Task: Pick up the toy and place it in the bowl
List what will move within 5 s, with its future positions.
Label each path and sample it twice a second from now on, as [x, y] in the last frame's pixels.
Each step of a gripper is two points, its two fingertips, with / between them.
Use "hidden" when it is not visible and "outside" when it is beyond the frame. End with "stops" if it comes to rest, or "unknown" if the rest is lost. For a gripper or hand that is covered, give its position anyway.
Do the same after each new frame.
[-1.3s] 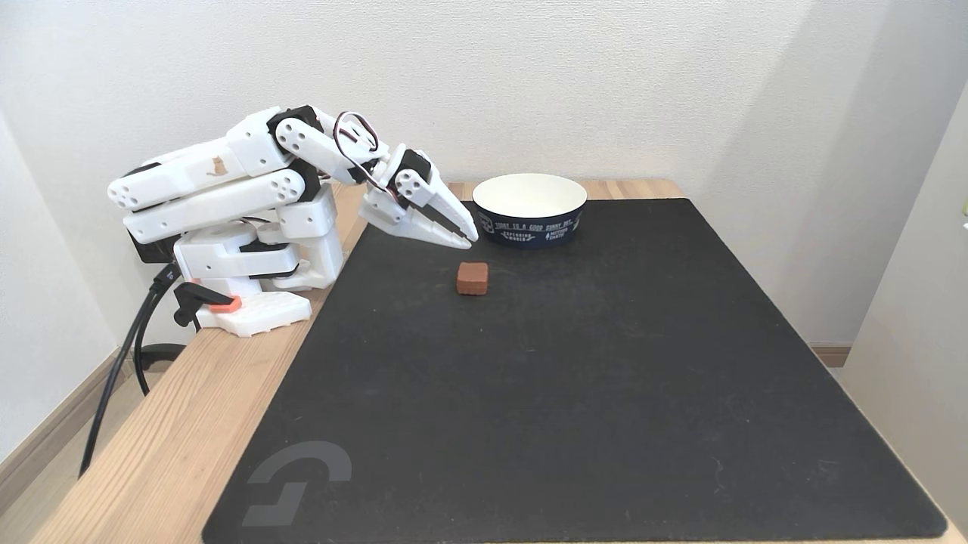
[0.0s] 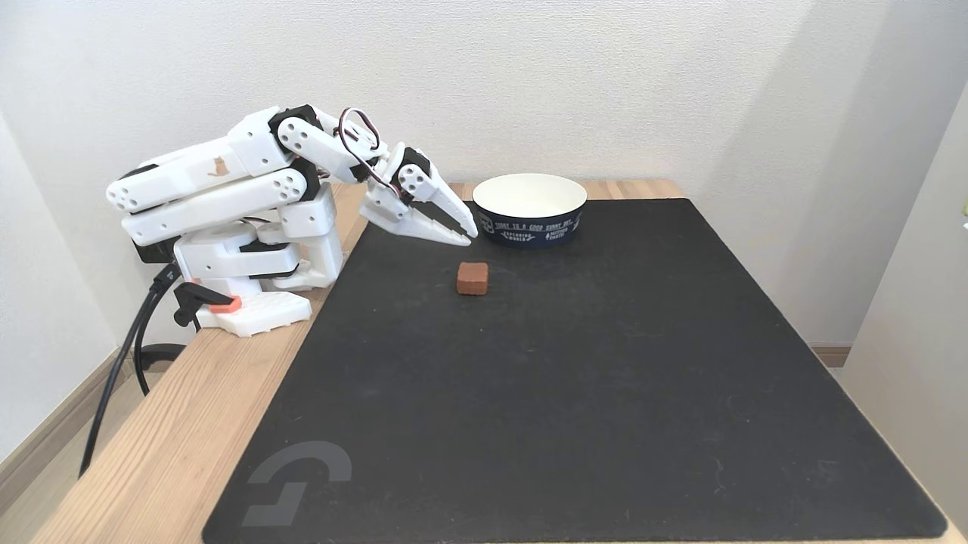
small brown toy block: [472, 278] [472, 278] [472, 278] [472, 278] [472, 278] [472, 278] [472, 278] [472, 278] [505, 207] [524, 193] [531, 213]
white robot gripper: [469, 243]/[476, 236] [464, 249]/[500, 200] [448, 257]/[508, 212] [431, 268]/[508, 251] [435, 278]/[513, 275] [436, 286]/[513, 290] [446, 286]/[510, 292] [460, 284]/[493, 287] [493, 217]/[523, 202] [507, 191]/[540, 161] [500, 202]/[532, 168]

